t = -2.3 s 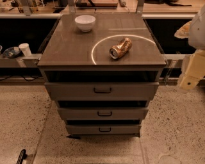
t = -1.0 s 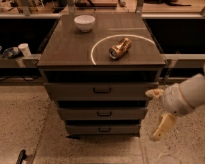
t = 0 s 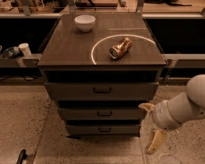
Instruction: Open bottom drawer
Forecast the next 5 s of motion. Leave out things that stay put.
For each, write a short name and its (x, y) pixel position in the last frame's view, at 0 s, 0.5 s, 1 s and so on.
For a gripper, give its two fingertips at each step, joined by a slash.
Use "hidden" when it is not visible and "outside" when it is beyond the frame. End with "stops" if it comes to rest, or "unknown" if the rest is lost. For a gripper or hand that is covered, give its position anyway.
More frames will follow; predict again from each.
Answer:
robot gripper: (139, 106)/(147, 153) (136, 107)/(144, 152) (133, 107)/(141, 151) (130, 109)/(138, 151) (125, 113)/(134, 152) (121, 117)/(130, 154) (118, 120)/(127, 155) (116, 124)/(126, 156) (119, 124)/(126, 154) (120, 124)/(127, 153) (121, 123)/(127, 152)

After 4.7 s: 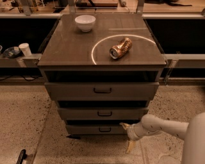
grey drawer with black handle: (103, 127) (103, 127) (103, 127) (103, 127) (103, 127) (103, 127) (103, 127) (103, 128) (103, 130) (103, 132) (103, 134)
robot gripper: (120, 124)/(127, 153) (121, 123)/(127, 152) (120, 123)/(126, 151) (120, 123)/(126, 150) (121, 122)/(126, 148) (122, 121)/(126, 146) (122, 122)/(125, 143) (122, 123)/(124, 143) (122, 127)/(125, 146) (122, 131)/(127, 151) (122, 136)/(128, 156)

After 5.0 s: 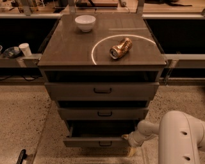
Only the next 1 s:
grey drawer with black handle: (103, 134) (103, 137) (103, 140)
robot gripper: (122, 136)/(128, 156) (123, 142)/(132, 160) (125, 147)/(135, 163)

